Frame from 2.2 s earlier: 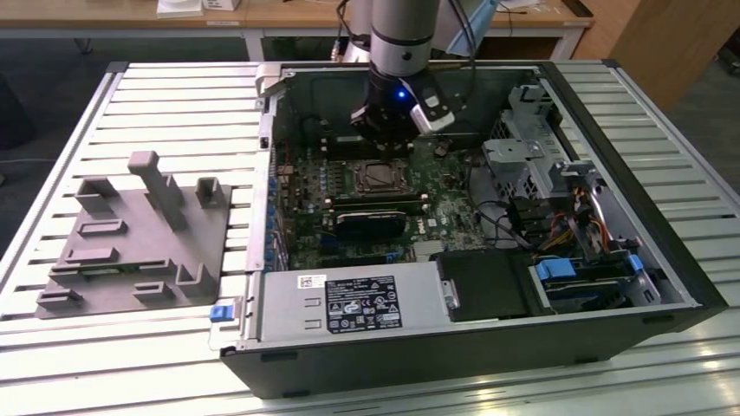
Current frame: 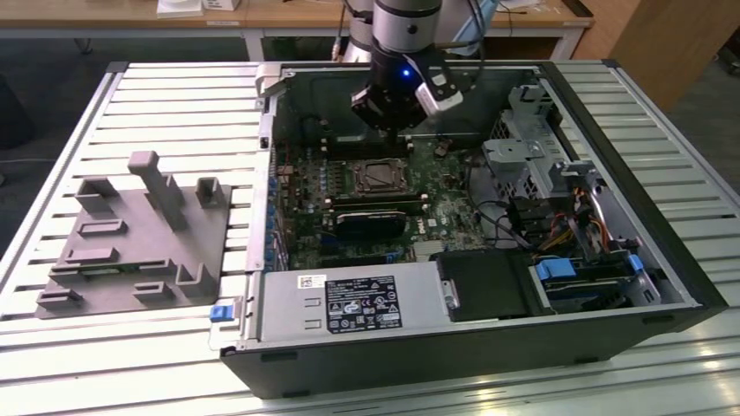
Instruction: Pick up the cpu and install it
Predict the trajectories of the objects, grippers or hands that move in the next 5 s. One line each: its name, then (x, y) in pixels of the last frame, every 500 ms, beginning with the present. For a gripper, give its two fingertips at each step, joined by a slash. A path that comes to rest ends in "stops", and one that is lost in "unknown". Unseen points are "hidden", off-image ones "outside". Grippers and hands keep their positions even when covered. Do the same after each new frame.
gripper: (389, 151)/(389, 151) (391, 157)/(390, 158) (392, 163)/(391, 163) (392, 170)/(391, 170) (393, 178)/(393, 178) (394, 182)/(394, 182) (389, 185)/(389, 185) (383, 188)/(383, 188) (377, 190)/(377, 190) stops

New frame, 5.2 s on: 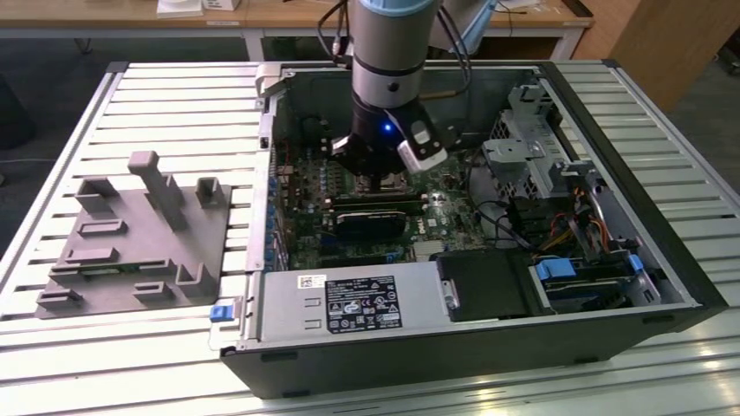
gripper: (375, 195)/(374, 195) (373, 192)/(372, 192) (370, 196)/(369, 196) (368, 198)/(367, 198) (365, 197)/(365, 197) (365, 199)/(364, 199) (363, 199)/(363, 199) stops

